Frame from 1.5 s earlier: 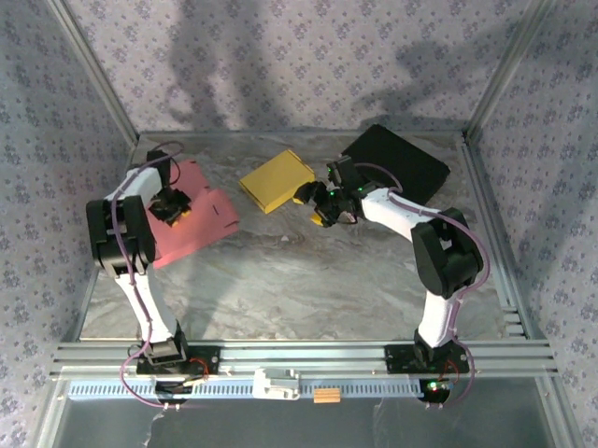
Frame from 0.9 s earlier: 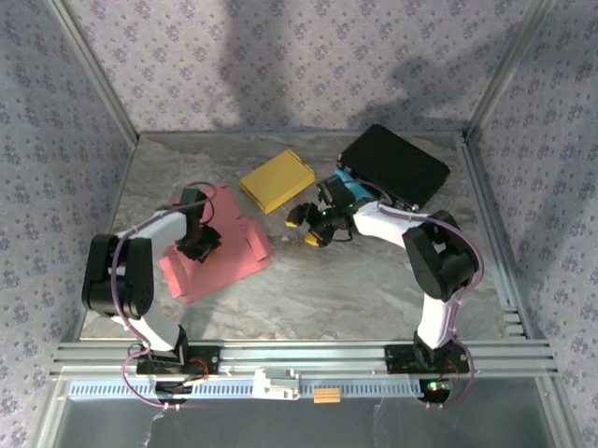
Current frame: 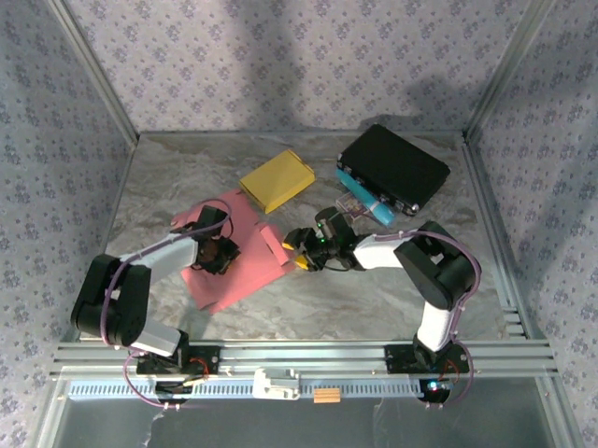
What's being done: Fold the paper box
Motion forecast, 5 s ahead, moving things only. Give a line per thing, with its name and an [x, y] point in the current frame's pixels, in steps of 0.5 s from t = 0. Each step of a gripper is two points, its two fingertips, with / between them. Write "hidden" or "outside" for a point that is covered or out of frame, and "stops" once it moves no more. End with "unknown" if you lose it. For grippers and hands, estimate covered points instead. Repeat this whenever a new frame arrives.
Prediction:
pink paper box with white inside: [231, 250] [231, 250] [232, 250] [232, 251] [233, 249] [235, 247] [221, 224] [223, 219] [226, 215] [227, 196] [239, 177]
robot's left gripper: [230, 266]/[236, 259] [232, 266]/[238, 259] [233, 267]/[239, 260] [234, 267]/[239, 260] [234, 267]/[239, 260] [230, 252]/[241, 245] [216, 245]/[236, 243] [231, 231]/[254, 242] [224, 227]/[243, 240] [226, 229]/[226, 230] [203, 194]/[204, 194]
robot's right gripper: [284, 246]/[295, 260] [288, 249]/[296, 265] [289, 249]/[295, 263] [290, 247]/[294, 257] [293, 251]/[293, 252] [292, 244]/[292, 245] [277, 215]/[277, 215] [278, 197]/[278, 197] [280, 193]/[280, 194] [269, 174]/[274, 187] [309, 112]/[318, 131]

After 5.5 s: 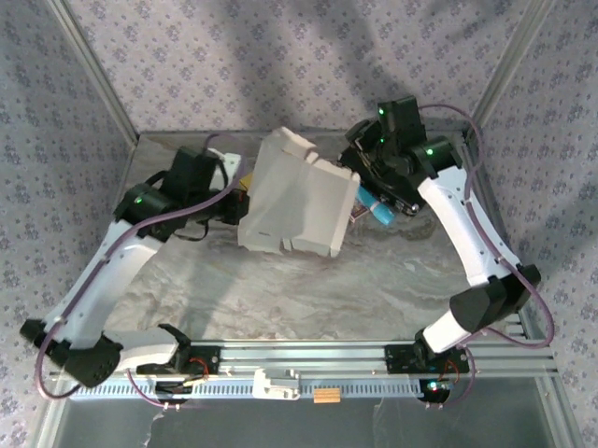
pink paper box with white inside: [296, 196] [309, 215] [321, 233] [322, 235] [322, 234] [318, 238] [313, 241] [309, 244] [311, 247] [316, 249] [317, 247]
robot's left gripper: [246, 203]/[246, 203] [265, 215]/[266, 215] [282, 208]/[282, 208] [285, 206]/[286, 206] [289, 205]/[289, 205] [288, 205]/[289, 205] [275, 194]/[291, 202] [244, 230]/[262, 235] [257, 227]/[261, 228] [262, 234]/[263, 234] [264, 231]/[265, 231]
robot's right gripper: [351, 138]/[363, 155] [340, 165]/[350, 182] [316, 173]/[324, 189] [311, 176]/[318, 187] [313, 184]/[316, 189] [313, 185]/[315, 187] [316, 193]/[316, 193] [324, 198]/[324, 198] [327, 202]/[328, 202] [320, 185]/[326, 202] [310, 195]/[313, 203]

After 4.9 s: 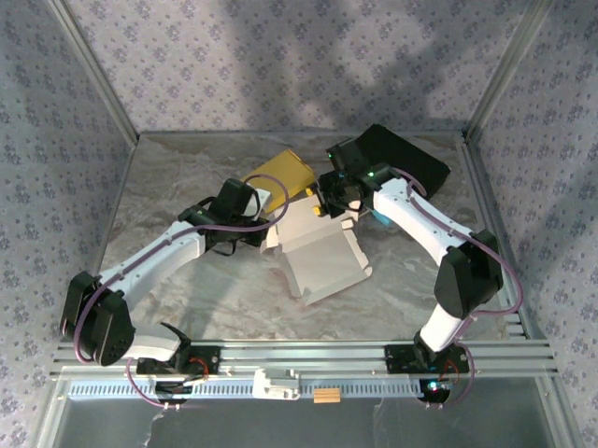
pink paper box with white inside: [317, 246] [317, 247] [317, 247] [316, 247] [316, 247] [316, 248] [315, 248] [315, 250] [314, 251] [308, 236] [310, 234]
robot's left gripper: [264, 231]/[265, 231] [265, 232]/[265, 232] [255, 218]/[271, 220] [270, 211]/[284, 206] [277, 220]/[290, 215] [238, 204]/[249, 197] [239, 247]/[242, 243] [237, 240]/[241, 236] [234, 237]/[239, 235] [241, 245]/[248, 245] [249, 251]/[256, 252]
robot's right gripper: [310, 196]/[314, 208] [309, 197]/[310, 198] [309, 199]/[309, 200] [308, 200]/[308, 201] [308, 200]/[308, 201] [313, 198]/[314, 199] [322, 192]/[322, 193] [307, 202]/[307, 202] [297, 206]/[297, 206] [290, 200]/[290, 201] [290, 202]/[290, 202]

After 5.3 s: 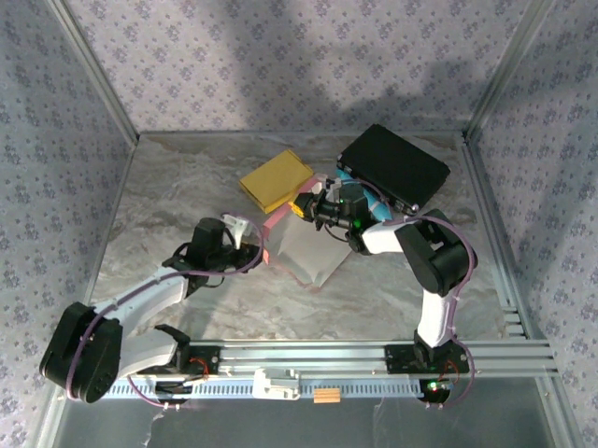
robot's left gripper: [255, 249]/[263, 251] [258, 252]/[264, 254] [260, 250]/[264, 251] [259, 246]/[264, 247] [258, 244]/[261, 244] [253, 242]/[260, 243] [259, 242]/[266, 245] [263, 239]/[270, 242] [263, 239]/[267, 241] [263, 240]/[268, 242] [263, 236]/[271, 238]

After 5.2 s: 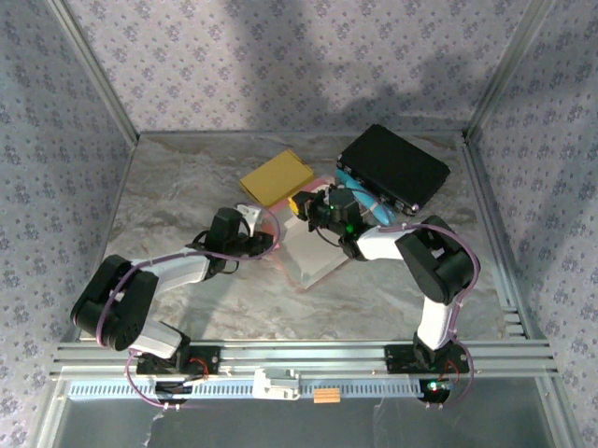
pink paper box with white inside: [311, 232] [311, 231] [311, 234] [311, 236] [311, 236] [312, 236] [312, 236] [307, 239] [298, 248] stops
robot's left gripper: [264, 236]/[272, 238] [265, 234]/[273, 235] [265, 232]/[273, 233] [267, 228]/[272, 227] [268, 224]/[272, 223] [268, 223]/[270, 223] [268, 223]/[268, 223] [261, 236]/[261, 236] [252, 247]/[253, 247] stops
robot's right gripper: [289, 198]/[289, 199] [290, 197]/[290, 197] [293, 199]/[293, 199] [298, 198]/[298, 199] [299, 198]/[299, 198] [299, 198]/[299, 199] [297, 198]/[296, 208] [330, 183]/[337, 205] [320, 189]/[336, 202] [309, 199]/[326, 207] [301, 206]/[318, 213]

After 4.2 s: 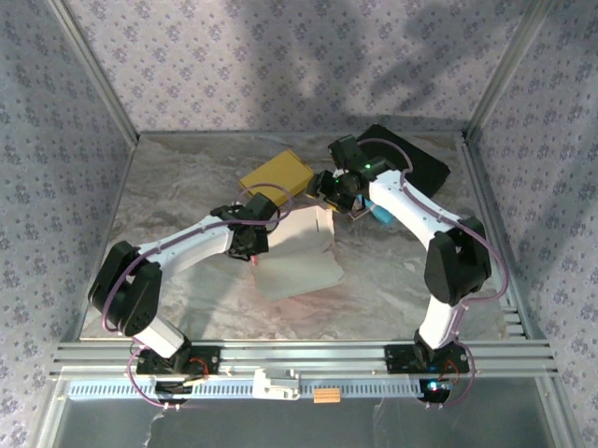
pink paper box with white inside: [294, 251] [295, 251] [296, 245] [298, 231] [303, 222] stops
robot's left gripper: [251, 248]/[252, 248] [251, 247]/[252, 247] [251, 247]/[252, 247] [251, 228]/[252, 228] [271, 222]/[272, 222] [274, 218]/[275, 218] stops
robot's right gripper: [311, 195]/[328, 205] [308, 202]/[325, 210] [296, 206]/[313, 213] [347, 176]/[359, 184] [349, 184]/[355, 188] [347, 188]/[353, 192] [352, 186]/[360, 188] [346, 190]/[354, 192] [344, 188]/[351, 188] [342, 194]/[349, 193] [339, 198]/[348, 196]

